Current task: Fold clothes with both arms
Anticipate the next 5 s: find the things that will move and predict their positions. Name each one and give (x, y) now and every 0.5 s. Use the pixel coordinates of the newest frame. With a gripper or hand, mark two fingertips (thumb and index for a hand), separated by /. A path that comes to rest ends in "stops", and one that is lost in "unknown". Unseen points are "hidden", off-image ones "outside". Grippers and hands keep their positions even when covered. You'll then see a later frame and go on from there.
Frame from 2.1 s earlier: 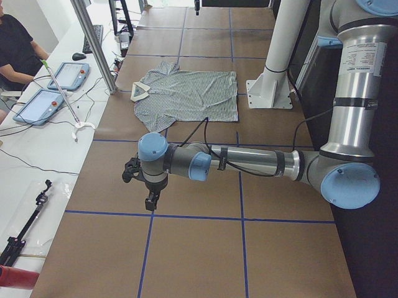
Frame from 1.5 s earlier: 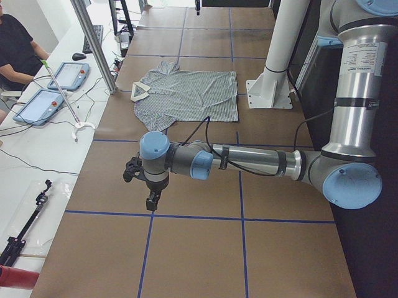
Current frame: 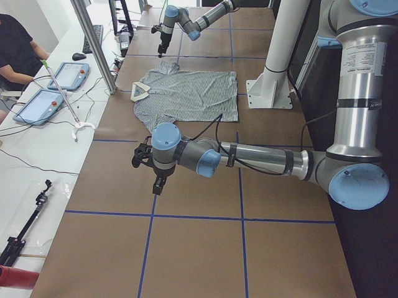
human hand: outside outside outside (16, 21)/(14, 22) (12, 16)/(10, 17) (6, 10)/(4, 9) (3, 6)/(1, 3) (6, 9)/(4, 6) (9, 12)/(6, 9) outside outside
robot's left gripper: (159, 191)/(167, 172) (159, 190)/(167, 170) (159, 189)/(167, 170) (159, 186)/(167, 167) (159, 186)/(167, 167) (159, 185)/(167, 166) (158, 183)/(167, 164) (154, 148)/(159, 131) (152, 132)/(155, 119) (152, 134)/(153, 126) (153, 134)/(154, 131)
robot's right gripper: (162, 58)/(166, 54) (161, 64)/(164, 61) (162, 63)/(162, 63) (161, 69)/(161, 69) (160, 80)/(160, 80) (157, 84)/(157, 84) (153, 85)/(156, 82) (160, 72)/(165, 68) (169, 57)/(174, 54) stops

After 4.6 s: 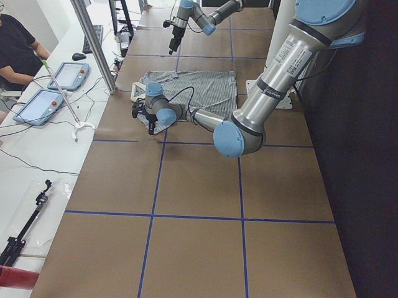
robot's left gripper: (152, 134)/(153, 127) (153, 134)/(154, 131) (153, 128)/(153, 128) (152, 109)/(152, 109) (154, 101)/(154, 101) (156, 100)/(156, 96) (169, 100)/(169, 90) (172, 103)/(173, 93) stops
robot's right gripper: (171, 56)/(176, 53) (172, 56)/(176, 54) (172, 56)/(176, 54) (171, 56)/(176, 53) (171, 56)/(176, 53) (173, 57)/(177, 54) (195, 62)/(200, 57) (225, 69)/(231, 64) (232, 75)/(238, 70) stops

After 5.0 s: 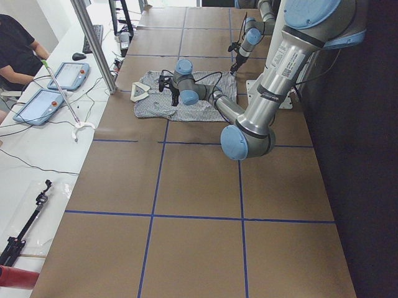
striped polo shirt: (186, 96) (186, 96) (186, 96) (186, 96) (186, 96) (186, 96) (188, 95) (191, 94) (188, 94) (181, 95) (176, 95)
robot's left gripper: (174, 106)/(174, 96) (174, 105)/(174, 95) (185, 104)/(184, 93) (221, 112)/(217, 102) (234, 121)/(231, 113) (238, 124)/(235, 117) (237, 121)/(236, 119) (239, 114)/(239, 114) (242, 100)/(242, 100) (213, 98)/(213, 98) (179, 102)/(179, 102)
robot's right gripper: (232, 75)/(236, 71) (234, 73)/(234, 73) (233, 71)/(233, 71) (233, 70)/(233, 70) (233, 70)/(233, 70) (233, 70)/(233, 70) (233, 70)/(233, 70) (237, 67)/(237, 67) (234, 57)/(235, 57) (216, 55)/(216, 55) (188, 57)/(188, 57)

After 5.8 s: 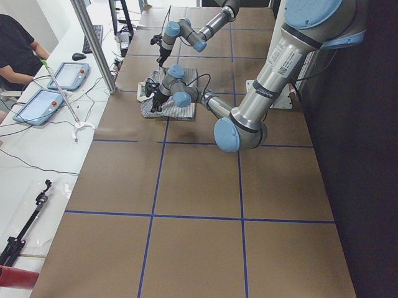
robot's left gripper: (153, 111)/(153, 111) (150, 115)/(150, 115) (147, 114)/(147, 114) (148, 110)/(148, 110) (151, 108)/(151, 108) (149, 113)/(149, 113) (146, 117)/(146, 117) (146, 117)/(146, 117) (146, 117)/(146, 117) (146, 119)/(147, 116) (149, 118)/(149, 115)
robot's right gripper: (162, 67)/(162, 67) (158, 68)/(158, 68) (157, 68)/(158, 68) (160, 65)/(160, 65) (166, 61)/(166, 61) (163, 64)/(163, 64) (159, 67)/(159, 67) (158, 69)/(158, 69) (157, 69)/(158, 69) (156, 68)/(159, 65) (178, 65)/(182, 62)

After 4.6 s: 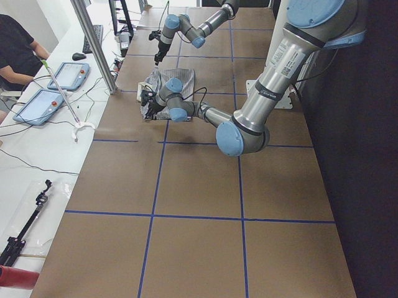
striped polo shirt: (168, 94) (168, 94) (168, 94) (170, 93) (180, 89) (189, 84) (200, 83) (210, 82) (218, 81) stops
robot's left gripper: (147, 119)/(147, 116) (149, 118)/(149, 115) (149, 118)/(149, 115) (149, 118)/(149, 115) (149, 118)/(149, 115) (150, 114)/(150, 111) (160, 104)/(160, 101) (173, 101)/(172, 97) (200, 102)/(198, 97) (216, 108)/(214, 103) (217, 111)/(215, 105)
robot's right gripper: (157, 67)/(160, 64) (180, 66)/(184, 63) (189, 71)/(194, 68) (192, 73)/(196, 70) (194, 72)/(194, 72) (211, 67)/(211, 67) (247, 65)/(247, 65) (253, 64)/(254, 61) (228, 54)/(233, 51) (214, 50)/(220, 48) (213, 51)/(219, 49)

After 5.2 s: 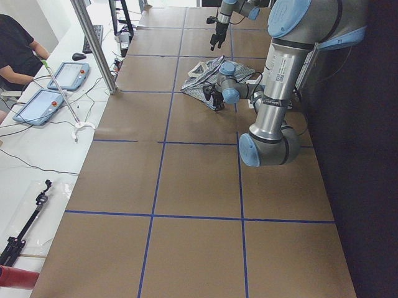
striped polo shirt: (216, 81) (208, 86) (200, 90) (192, 95) (190, 96) (188, 97) stops
robot's left gripper: (217, 111)/(215, 106) (213, 107)/(213, 106) (192, 108)/(192, 108) (154, 104)/(154, 103) (147, 107)/(147, 105) (160, 111)/(160, 106) (162, 112)/(162, 107) (163, 112)/(163, 107) (163, 112)/(163, 107) (163, 110)/(163, 105) (163, 108)/(163, 103)
robot's right gripper: (213, 52)/(219, 50) (212, 53)/(219, 51) (212, 53)/(218, 50) (211, 52)/(218, 50) (208, 54)/(215, 53) (210, 73)/(216, 68) (217, 85)/(219, 77) (218, 89)/(218, 80) (217, 87)/(216, 77) (217, 78)/(215, 69) (209, 80)/(208, 71)

